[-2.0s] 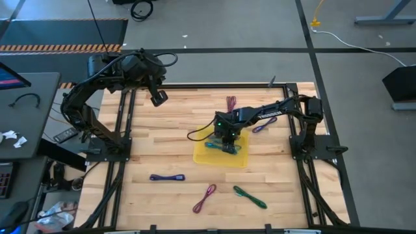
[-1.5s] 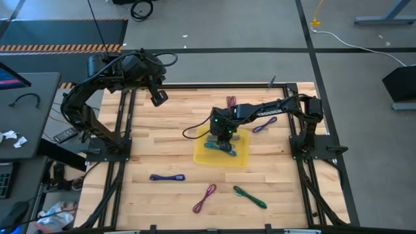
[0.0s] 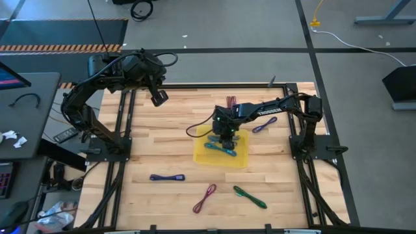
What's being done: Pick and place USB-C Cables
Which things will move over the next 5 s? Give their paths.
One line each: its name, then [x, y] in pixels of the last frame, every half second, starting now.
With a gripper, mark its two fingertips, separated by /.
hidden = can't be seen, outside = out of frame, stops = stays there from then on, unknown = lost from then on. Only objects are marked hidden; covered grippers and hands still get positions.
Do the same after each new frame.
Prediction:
robot's right gripper: [219, 143]/[219, 142] [219, 143]/[219, 142] [219, 140]/[219, 139] [221, 144]/[221, 144] [220, 146]/[220, 144] [218, 141]/[218, 138] [250, 133]/[250, 129] [263, 138]/[263, 133] [257, 134]/[258, 129] stops

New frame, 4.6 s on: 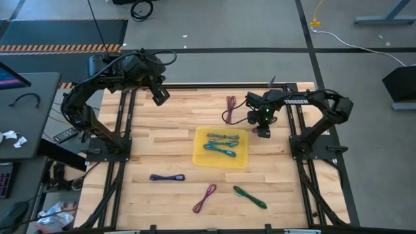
purple coiled cable: [265, 125] [266, 124] [266, 124] [267, 124] [268, 125] [266, 123] [250, 117] [233, 132] [225, 141] [222, 146] [224, 147]
robot's right gripper: [259, 134]/[259, 129] [260, 134]/[260, 129] [259, 132]/[258, 126] [258, 131]/[257, 126] [256, 128]/[256, 127] [255, 121]/[255, 120] [236, 110]/[236, 110] [217, 132]/[217, 131] [209, 144]/[209, 144] stops

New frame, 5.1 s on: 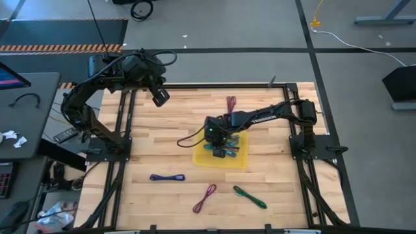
robot's right gripper: [212, 147]/[212, 147] [211, 147]/[211, 147] [208, 145]/[208, 145] [206, 144]/[206, 143] [208, 143]/[208, 142] [209, 144]/[209, 143] [208, 146]/[208, 145] [202, 144]/[202, 140] [216, 106]/[217, 102] [231, 112]/[233, 109] [241, 138]/[242, 134]

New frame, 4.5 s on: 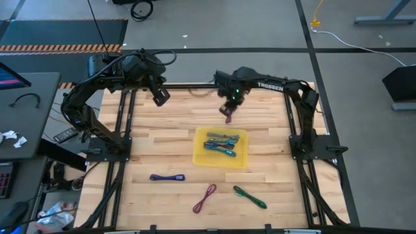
green coiled cable: [250, 197] [250, 197] [250, 197] [250, 197] [250, 197] [250, 199] [249, 201] [248, 204] [246, 197] [244, 187] [243, 147]
robot's right gripper: [231, 112]/[233, 109] [241, 138]/[242, 134] [250, 158]/[253, 154] [263, 190]/[266, 185] [263, 202]/[265, 197] [251, 200]/[255, 192] [248, 207]/[251, 199] [247, 209]/[250, 203] [249, 205]/[250, 204] [243, 187]/[243, 187] [243, 148]/[243, 148]

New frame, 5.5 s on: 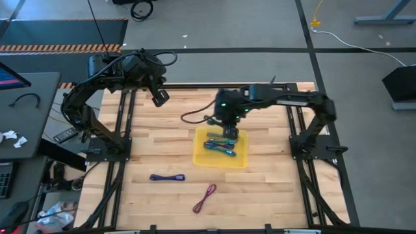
green coiled cable: [222, 125] [221, 133] [220, 140] [223, 142] stops
robot's left gripper: [166, 80]/[166, 80] [166, 80]/[166, 80] [166, 80]/[166, 80] [166, 80]/[166, 80] [166, 80]/[166, 80] [166, 80]/[166, 80] [169, 87]/[169, 87] [160, 132]/[160, 132] [169, 172]/[169, 172] [167, 179]/[168, 185] [163, 175]/[162, 182]
robot's right gripper: [222, 126]/[222, 126] [217, 140]/[217, 140] [218, 141]/[218, 141] [223, 143]/[223, 143] [222, 143]/[222, 142] [220, 143]/[220, 138] [224, 115]/[224, 110] [246, 84]/[248, 79] [255, 78]/[258, 73] [251, 80]/[254, 75] [251, 80]/[254, 75]

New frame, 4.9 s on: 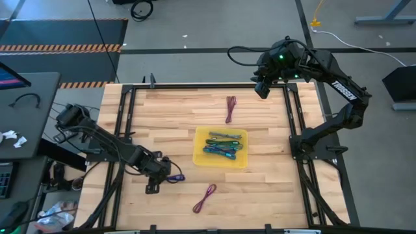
dark blue coiled cable: [167, 177] [167, 177] [176, 162] [184, 147] [195, 138] [208, 137] [215, 138] [218, 140] [220, 142] stops
robot's left gripper: [163, 175]/[162, 182] [166, 176]/[166, 183] [169, 176]/[169, 177] [177, 166]/[177, 167] [196, 128]/[197, 129] [206, 127]/[206, 128] [218, 141]/[218, 142] [221, 139]/[221, 140] [222, 143]/[222, 143] stops
robot's right gripper: [251, 80]/[254, 75] [251, 80]/[254, 75] [251, 80]/[254, 75] [251, 80]/[254, 75] [251, 79]/[254, 74] [251, 73]/[254, 68] [252, 71]/[256, 66] stops

